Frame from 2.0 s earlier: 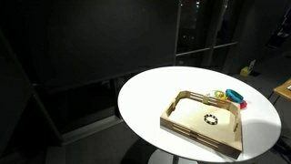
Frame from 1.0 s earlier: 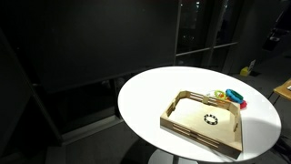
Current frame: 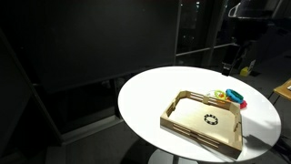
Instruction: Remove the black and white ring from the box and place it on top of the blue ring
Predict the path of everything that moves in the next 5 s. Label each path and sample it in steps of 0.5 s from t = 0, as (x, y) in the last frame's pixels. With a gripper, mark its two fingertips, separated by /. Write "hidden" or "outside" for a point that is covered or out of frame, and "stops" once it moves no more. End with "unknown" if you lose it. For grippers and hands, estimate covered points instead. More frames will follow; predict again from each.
gripper: (236, 70)/(226, 76) (228, 83)/(218, 90) (228, 84)/(218, 91) (229, 95)/(219, 104) (225, 104)/(216, 112) (219, 108)/(210, 117) (216, 110)/(207, 118) (216, 112)/(206, 121) (216, 114)/(207, 123) (216, 116)/(208, 124) (214, 117)/(208, 123)

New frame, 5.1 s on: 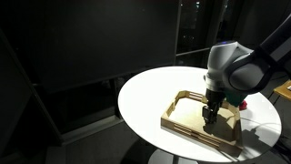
black and white ring: (210, 120) (210, 115) (212, 102) (216, 96) (222, 91) (222, 93) (219, 96) (210, 95) (201, 93) (198, 92) (198, 92)
gripper: (214, 116)/(208, 123) (214, 112)/(207, 118) (216, 100)/(209, 105) (222, 91)/(214, 94) (228, 90)/(219, 93) (234, 90)/(224, 93) (238, 88)/(223, 92) (236, 88)/(222, 92) (238, 86)/(225, 90) (249, 80)/(237, 84) (257, 70)/(245, 74)

